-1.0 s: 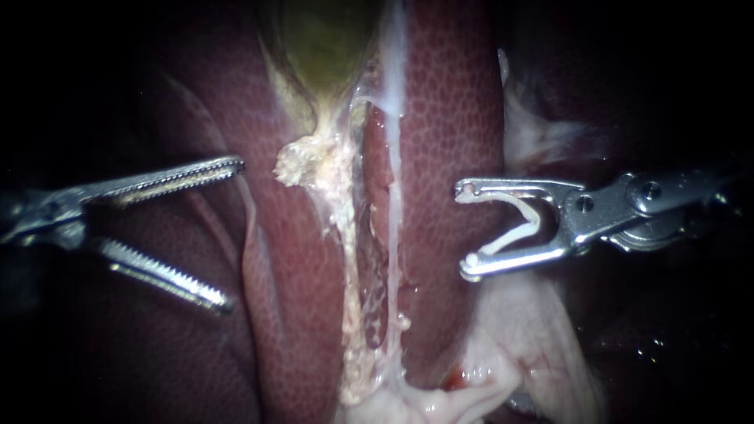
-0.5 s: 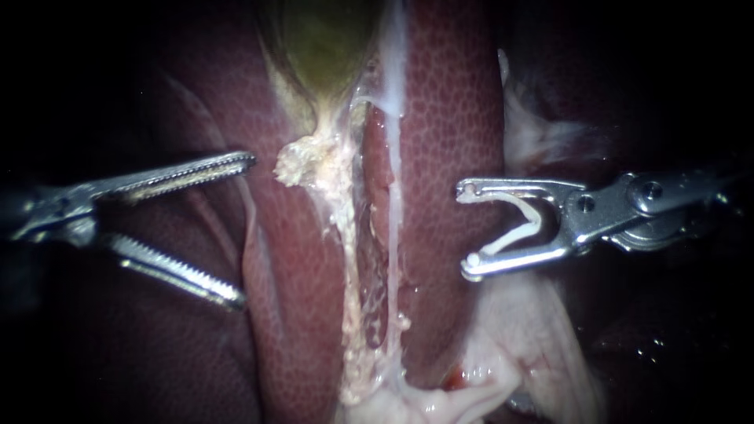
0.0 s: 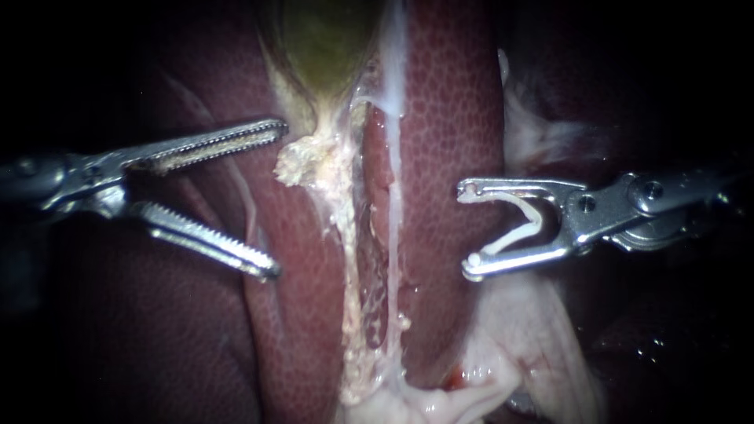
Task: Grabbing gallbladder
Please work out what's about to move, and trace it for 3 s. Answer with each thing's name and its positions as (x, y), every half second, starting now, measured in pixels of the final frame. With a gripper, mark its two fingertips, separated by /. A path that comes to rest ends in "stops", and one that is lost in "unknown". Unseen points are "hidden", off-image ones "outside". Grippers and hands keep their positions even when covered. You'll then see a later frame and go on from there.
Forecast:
green gallbladder with pale neck: (326, 73) (326, 73) (326, 72) (328, 72) (325, 71) (317, 67) (304, 58)
left gripper: (284, 127)/(278, 272) (310, 121)/(303, 260) (320, 117)/(329, 224) (338, 164)/(338, 172) (326, 160)/(326, 168) (292, 154)/(292, 163) (253, 129)/(253, 137)

